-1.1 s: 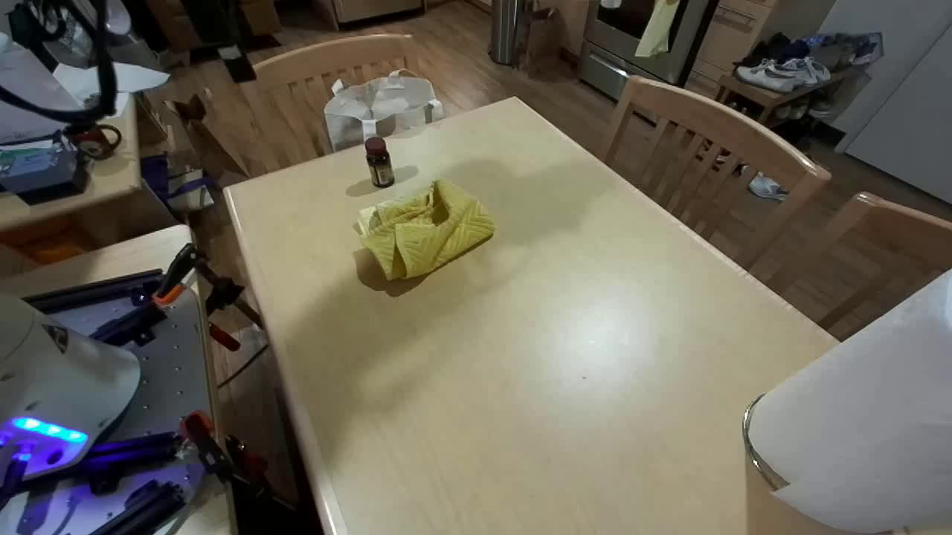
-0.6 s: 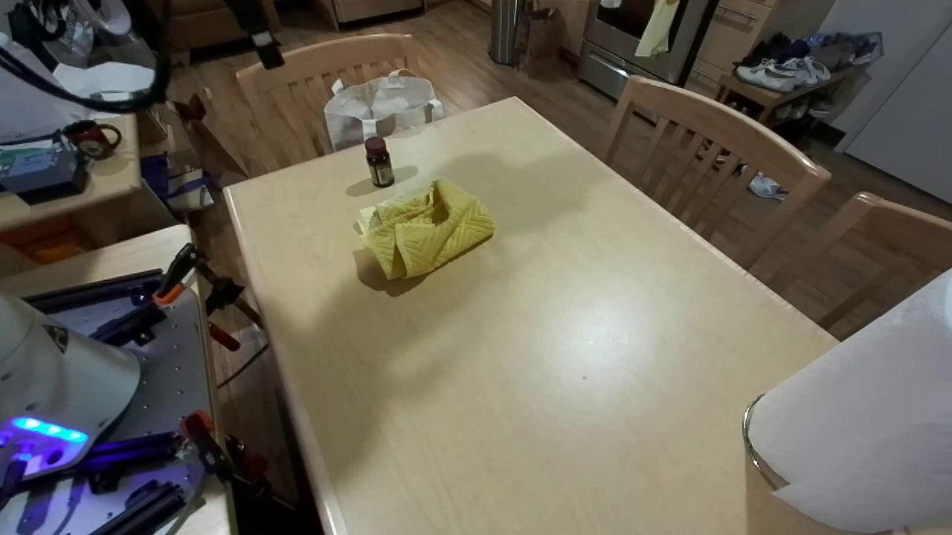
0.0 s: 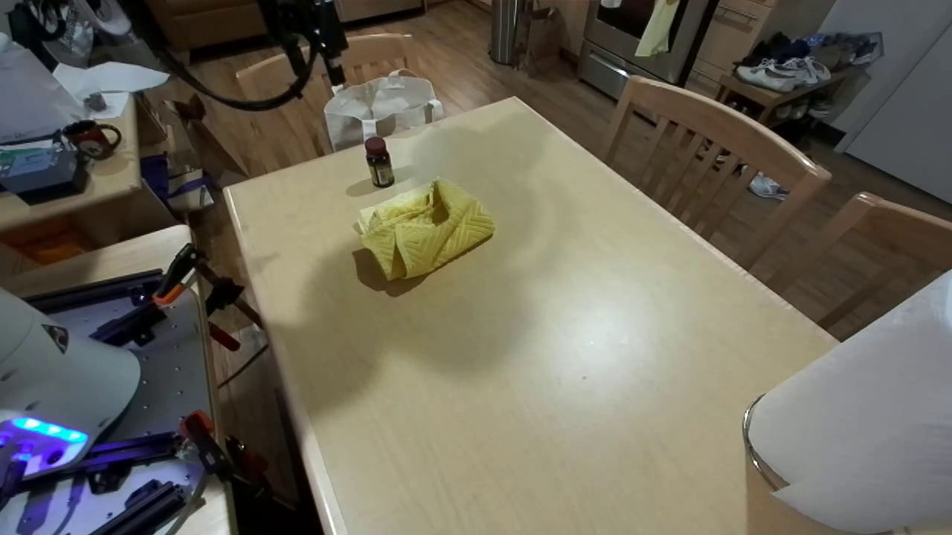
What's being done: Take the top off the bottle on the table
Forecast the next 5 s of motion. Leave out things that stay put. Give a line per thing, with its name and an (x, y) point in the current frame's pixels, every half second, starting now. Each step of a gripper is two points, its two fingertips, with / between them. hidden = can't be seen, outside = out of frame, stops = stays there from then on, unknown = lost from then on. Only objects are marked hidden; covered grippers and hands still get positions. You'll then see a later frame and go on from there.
gripper: (338, 84)/(305, 75) (365, 90)/(329, 81) (346, 113)/(318, 95) (348, 125)/(325, 111) (363, 140)/(342, 130) (386, 134)/(361, 123) (385, 140)/(361, 123) (386, 153)/(365, 135) (379, 159)/(365, 147) (380, 162)/(357, 143) (383, 142)/(359, 124)

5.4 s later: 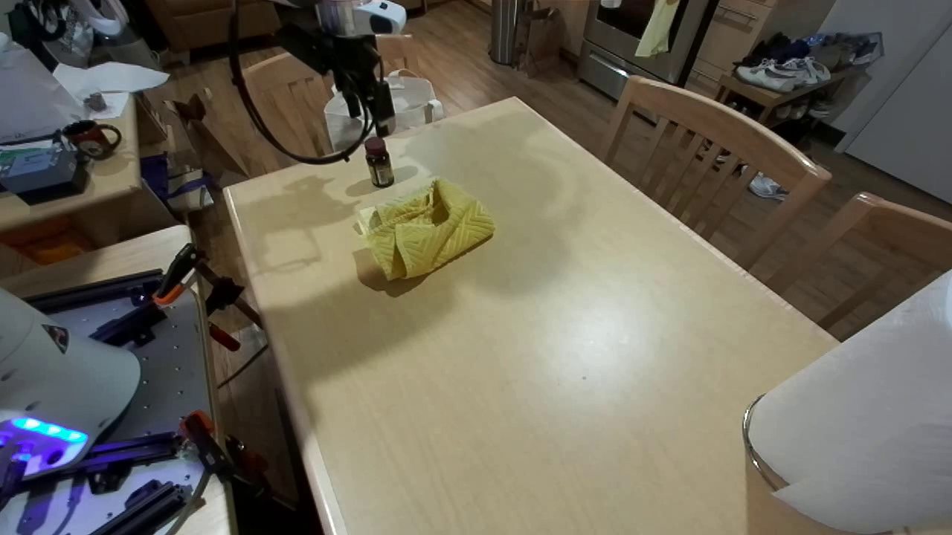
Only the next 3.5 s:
dark red bottle cap: (375, 146) (375, 146) (375, 146) (382, 155) (410, 194) stops
gripper: (382, 136)/(358, 118) (380, 141)/(356, 123) (376, 150)/(358, 136) (369, 148)/(362, 143) (366, 147)/(366, 147) (366, 146)/(355, 138) (352, 114)/(327, 99) (350, 112)/(323, 97)

